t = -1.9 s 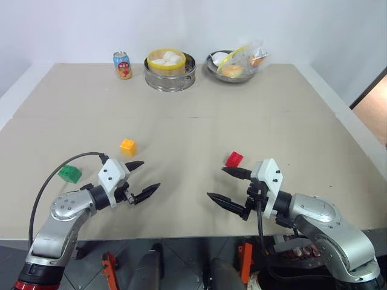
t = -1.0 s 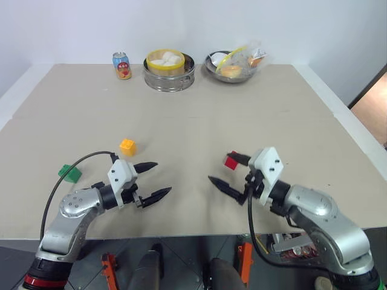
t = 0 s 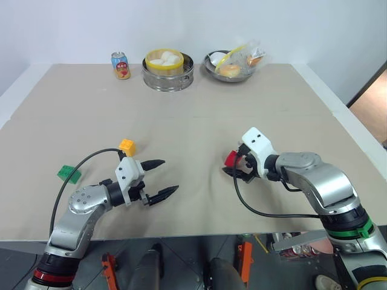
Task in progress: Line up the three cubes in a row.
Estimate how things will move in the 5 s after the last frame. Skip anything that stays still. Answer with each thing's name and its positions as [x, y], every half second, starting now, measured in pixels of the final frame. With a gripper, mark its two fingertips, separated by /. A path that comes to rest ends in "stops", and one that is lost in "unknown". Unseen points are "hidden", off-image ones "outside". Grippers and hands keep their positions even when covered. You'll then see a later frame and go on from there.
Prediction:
red cube: [233, 160] [232, 156] [213, 163] [204, 170] [202, 172] [200, 174] [199, 175] [197, 174] [194, 173] stops
green cube: [70, 174] [68, 175] [65, 176] [65, 176] [64, 176] [63, 177] [63, 177] [62, 176] [56, 178] [62, 180] [88, 179]
yellow cube: [128, 147] [126, 147] [124, 148] [124, 148] [123, 148] [122, 148] [122, 148] [121, 147] [117, 148] stops
left gripper: [165, 161]/[179, 185] [164, 163]/[177, 186] [164, 170]/[176, 195] [162, 172]/[174, 198] [161, 172]/[173, 198] [161, 172]/[172, 197] [137, 161]/[156, 180] [83, 157]/[111, 168] [50, 159]/[81, 166] [56, 161]/[84, 169] [84, 167]/[106, 176]
right gripper: [238, 149]/[222, 169] [235, 149]/[224, 161] [214, 156]/[208, 171] [203, 162]/[202, 178] [197, 159]/[198, 179] [191, 156]/[194, 179] [183, 145]/[179, 171] [175, 139]/[166, 166] [171, 144]/[164, 173] [172, 149]/[166, 180] [177, 150]/[171, 182]

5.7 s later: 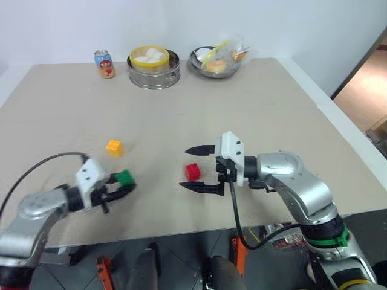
green cube: [125, 179] [149, 176] [161, 176] [167, 177] stops
yellow cube: [115, 148] [115, 148] [115, 148] [115, 148] [115, 148] [117, 147] [117, 147] [121, 148] [128, 157] [136, 171] [140, 180]
left gripper: [124, 175]/[136, 185] [148, 171]/[158, 184] [161, 170]/[169, 185] [165, 167]/[171, 185] [140, 151]/[150, 173] [96, 130]/[122, 137] [105, 141]/[129, 146] [113, 144]/[130, 149] [126, 152]/[137, 161] [135, 164]/[142, 176] [139, 170]/[145, 185]
right gripper: [184, 152]/[178, 183] [188, 153]/[181, 185] [189, 153]/[181, 184] [189, 152]/[181, 182] [189, 151]/[181, 181] [188, 145]/[180, 174] [194, 128]/[180, 153] [191, 139]/[180, 167] [189, 151]/[181, 180] [190, 154]/[183, 185] [192, 156]/[185, 186]

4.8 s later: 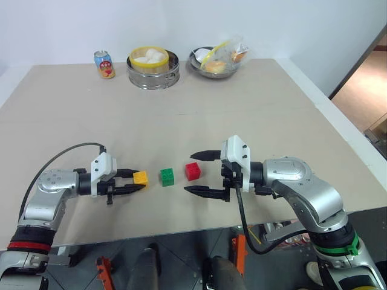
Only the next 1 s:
left gripper: [140, 172]/[146, 185] [137, 164]/[144, 185] [126, 149]/[138, 175]
right gripper: [190, 156]/[184, 188] [196, 154]/[187, 183] [206, 152]/[193, 178]

